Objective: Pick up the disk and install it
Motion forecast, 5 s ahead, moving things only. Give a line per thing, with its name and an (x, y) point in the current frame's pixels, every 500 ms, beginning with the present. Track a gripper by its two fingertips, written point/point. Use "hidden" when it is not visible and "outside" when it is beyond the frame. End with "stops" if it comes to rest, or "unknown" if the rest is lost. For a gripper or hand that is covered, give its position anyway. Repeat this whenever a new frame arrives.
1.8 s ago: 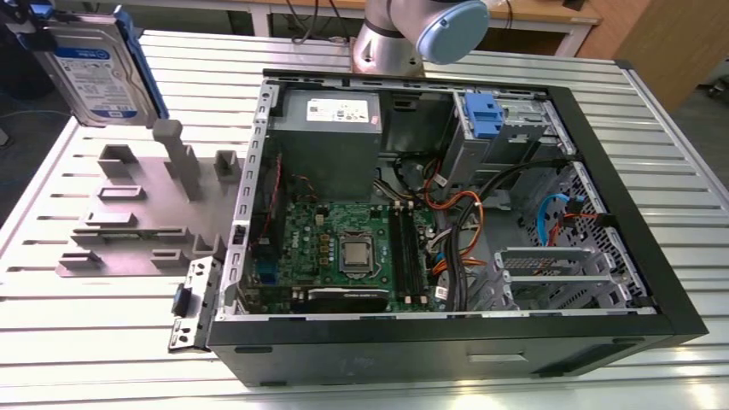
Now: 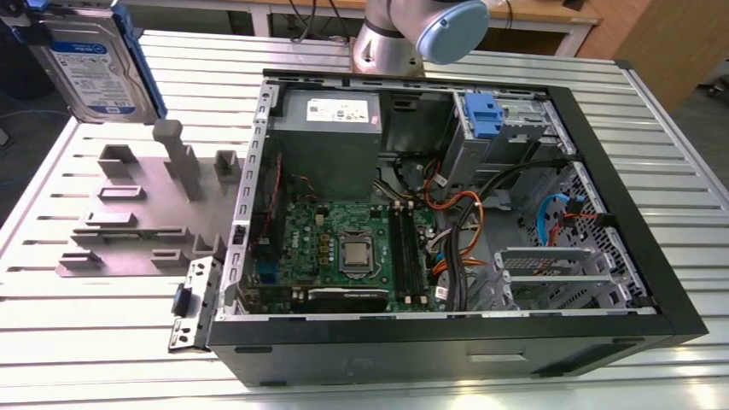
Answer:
hard disk in blue caddy: (97, 67) (94, 62) (92, 57) (89, 52) (86, 47) (83, 41) (81, 35) (79, 30) (76, 24) (73, 18) (70, 12)
gripper: (57, 31)/(46, 45) (57, 31)/(46, 45) (52, 24)/(41, 37) (46, 13)/(35, 26) (41, 4)/(29, 17) outside/(25, 10) outside/(21, 4) outside outside outside outside

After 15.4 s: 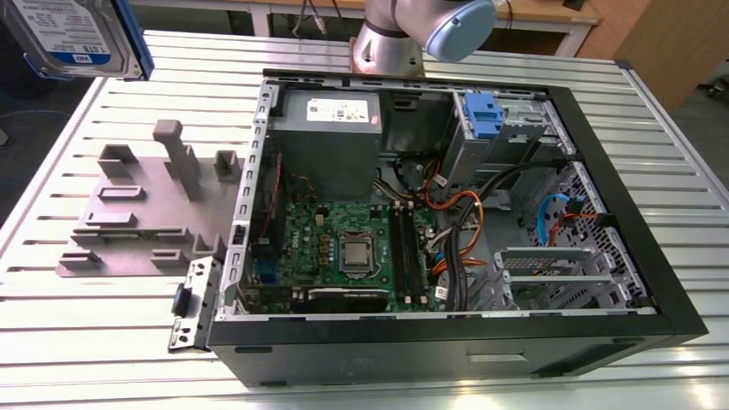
hard disk in blue caddy: (69, 9) (76, 9) (82, 9) (88, 9) (91, 11) (95, 13) (98, 15) (105, 16) (115, 17) (124, 18) (134, 19)

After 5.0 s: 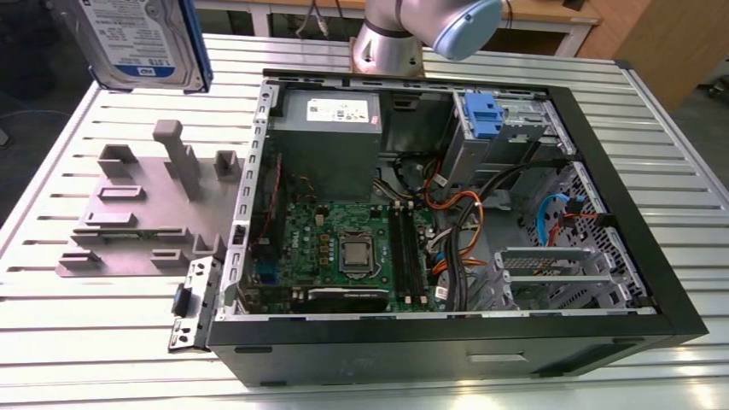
hard disk in blue caddy: (134, 19) (142, 20) (150, 20) (158, 21) (165, 22) (174, 22) (182, 23) (189, 24) (195, 24) (198, 26) (201, 27)

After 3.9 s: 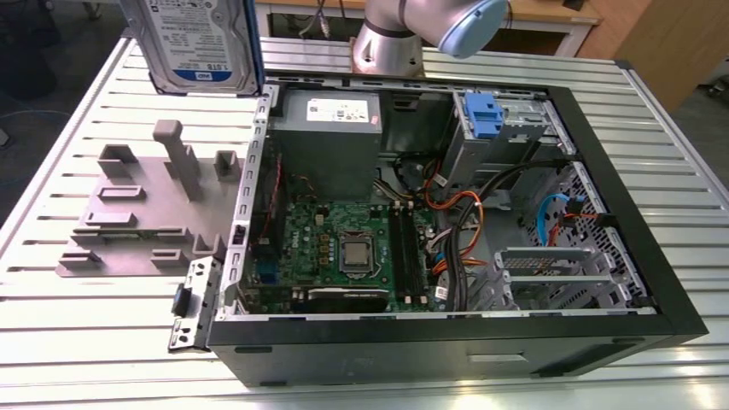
hard disk in blue caddy: (195, 24) (198, 25) (201, 27) (204, 28) (207, 29) (212, 32) (218, 34) (224, 36) (231, 37) (238, 37) (245, 39)

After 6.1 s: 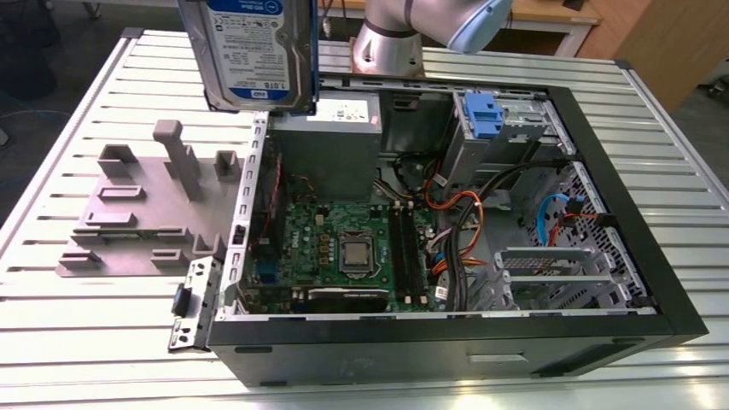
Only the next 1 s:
hard disk in blue caddy: (253, 40) (262, 41) (268, 41)
gripper: outside outside outside/(227, 0)

